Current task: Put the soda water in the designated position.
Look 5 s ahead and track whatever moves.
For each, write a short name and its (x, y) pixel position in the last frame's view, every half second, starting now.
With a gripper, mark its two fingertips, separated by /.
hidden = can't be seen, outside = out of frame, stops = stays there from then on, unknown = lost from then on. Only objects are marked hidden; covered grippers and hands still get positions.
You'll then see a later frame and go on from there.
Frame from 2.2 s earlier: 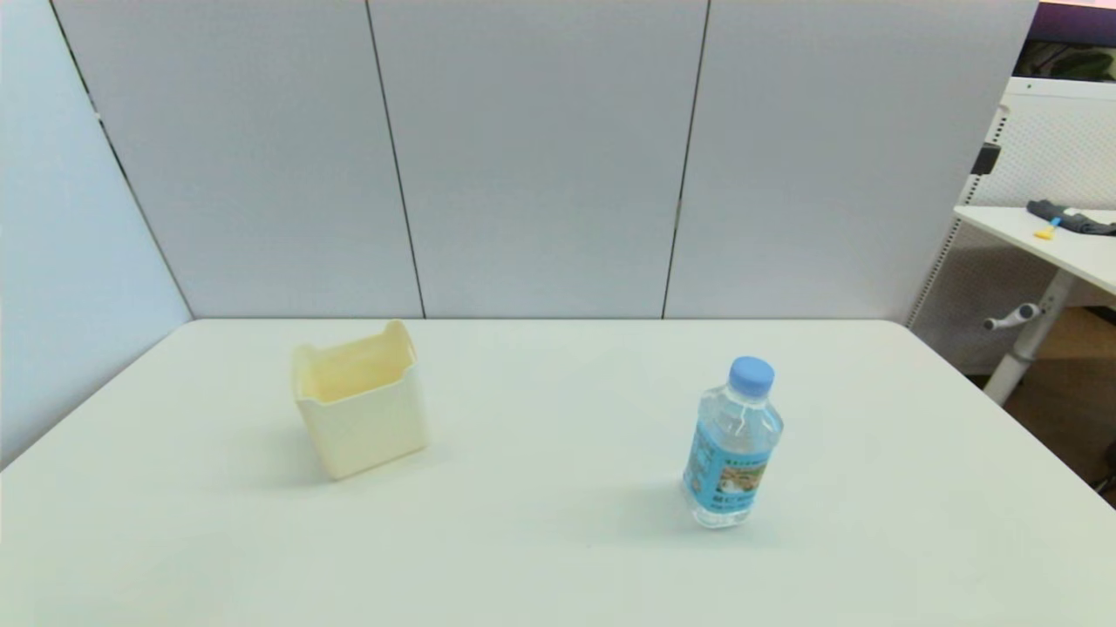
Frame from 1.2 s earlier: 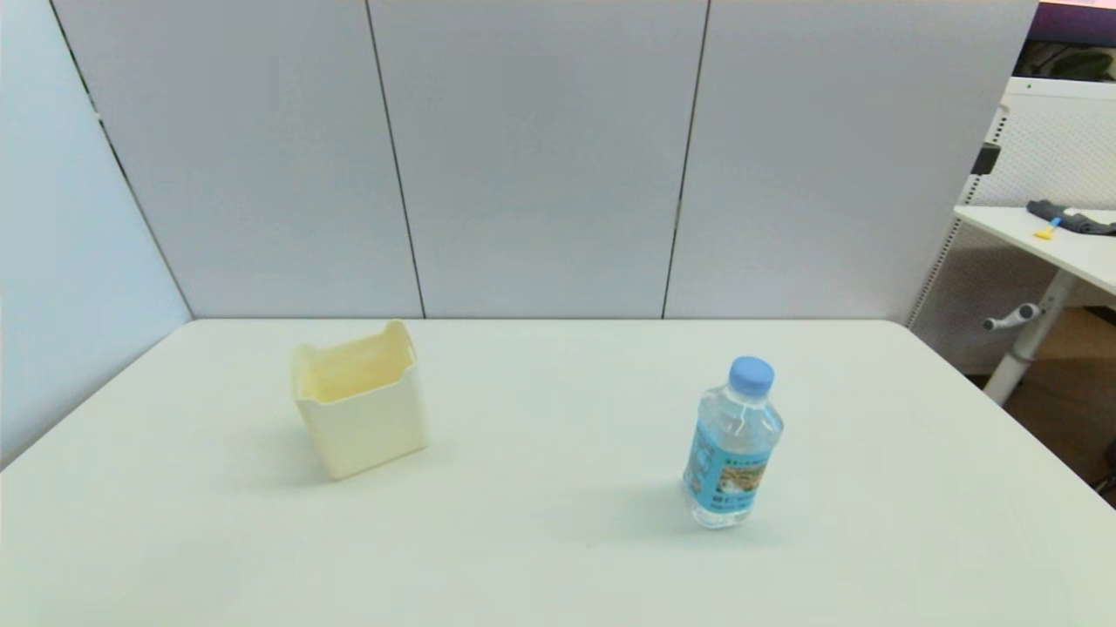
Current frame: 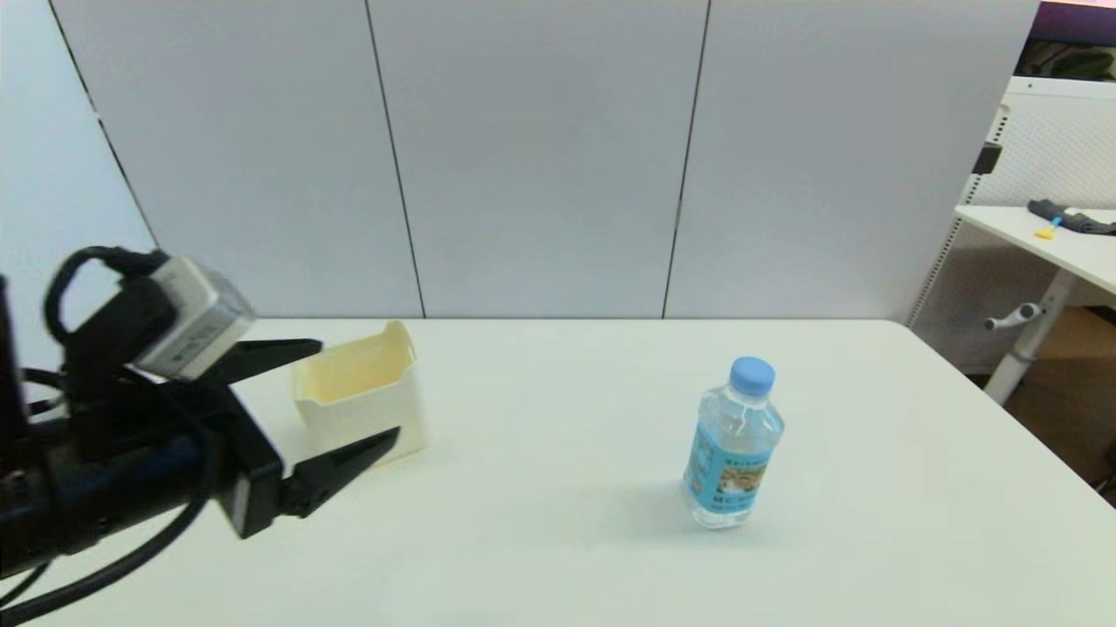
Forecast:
black robot gripper: (399, 430)/(321, 345) (580, 456)/(505, 371) (702, 491)/(615, 397) (778, 513)/(688, 417) (780, 509)/(693, 416) (780, 472)/(699, 389) (794, 463)/(714, 384) (806, 462)/(723, 384) (811, 455)/(726, 380) (809, 452)/(733, 384) (797, 444)/(741, 394)

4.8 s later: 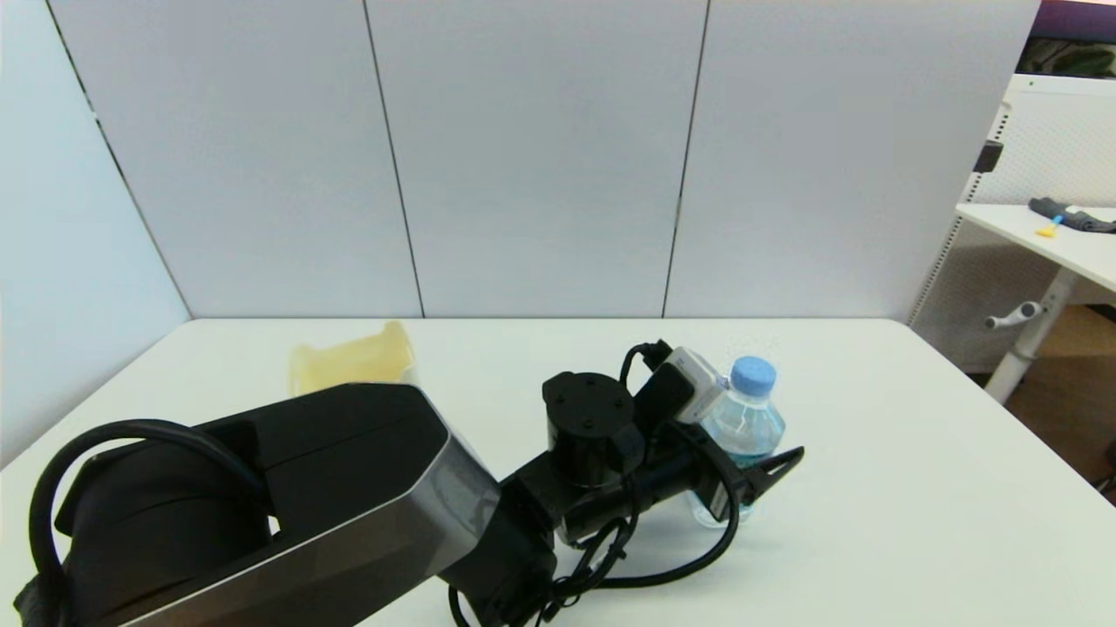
clear water bottle with blue cap: (731, 448) (733, 439) (723, 394) (586, 315) (429, 230) (220, 212) (144, 236) (166, 250) (226, 260) (284, 281) (323, 288)
black robot gripper: (804, 449)/(738, 390) (787, 434)/(745, 396) (774, 389)/(729, 352) (634, 305)/(585, 278) (474, 214)/(420, 199) (272, 190)/(201, 182) (192, 211)/(120, 206) (208, 228)/(147, 224) (263, 243)/(218, 237) (316, 268)/(279, 259) (352, 279)/(318, 269)

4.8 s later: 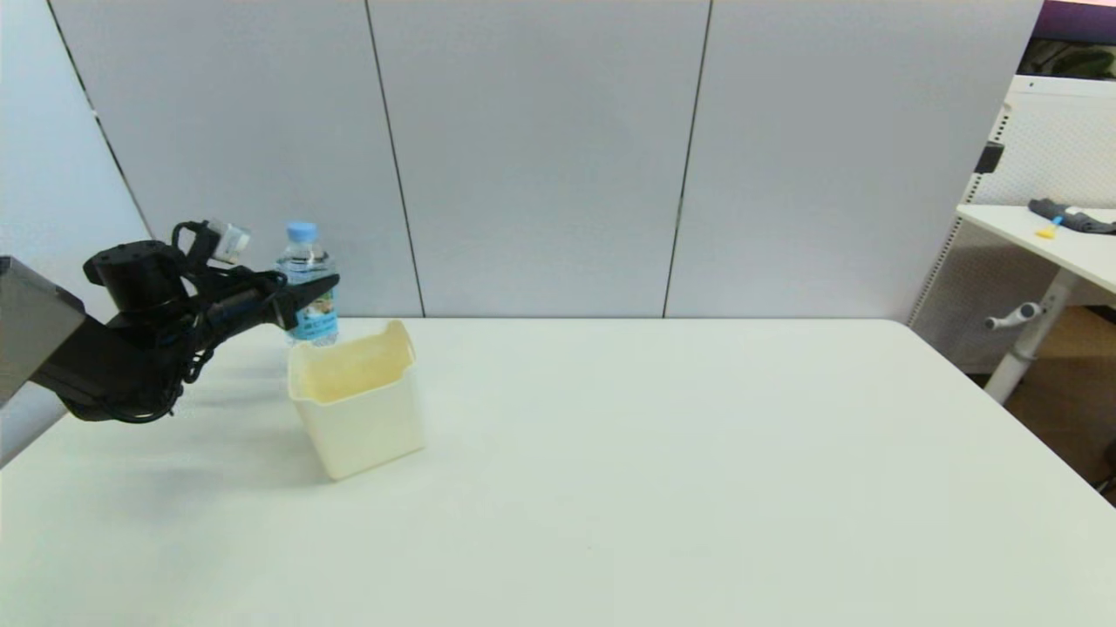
clear water bottle with blue cap: (309, 287) (344, 290) (366, 292) (370, 293) (370, 293) (357, 289) (342, 286) (351, 291) (363, 298) (374, 303) (373, 305)
black robot gripper: (338, 277)/(303, 266) (372, 282)/(339, 272) (395, 285)/(362, 275) (399, 286)/(366, 275) (399, 286)/(366, 275) (386, 281)/(352, 270) (370, 277)/(337, 267) (379, 283)/(345, 272) (391, 289)/(357, 277) (403, 294)/(365, 280) (384, 282)/(349, 264)

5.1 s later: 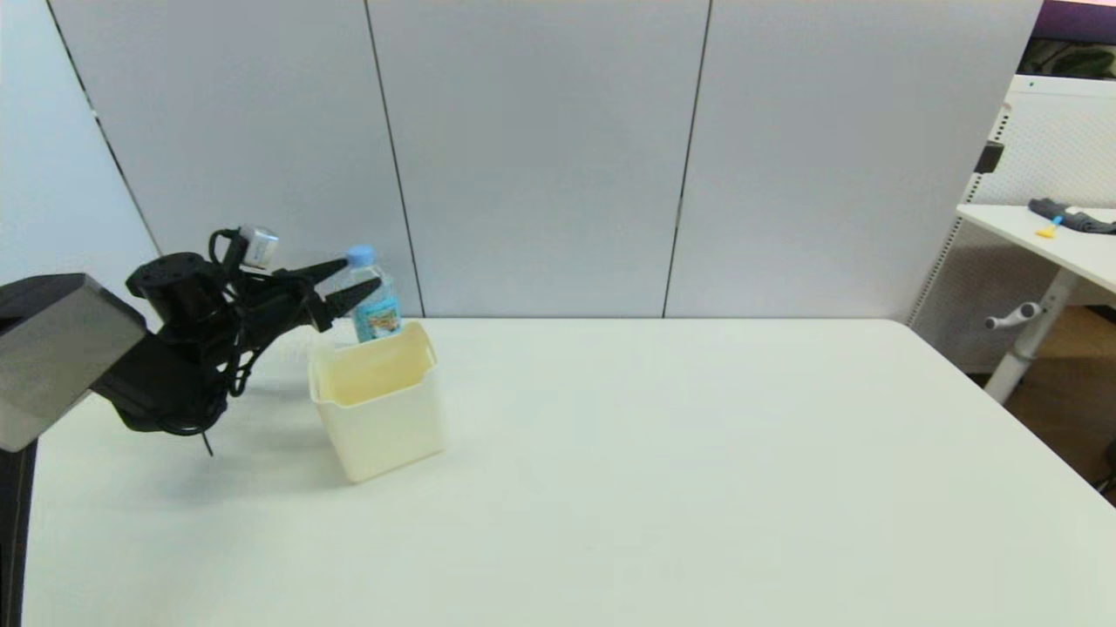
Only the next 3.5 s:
black robot gripper: (380, 280)/(347, 261) (267, 221)/(219, 202) (141, 181)/(80, 158) (80, 359)/(11, 336) (13, 556)/(0, 529) outside outside outside

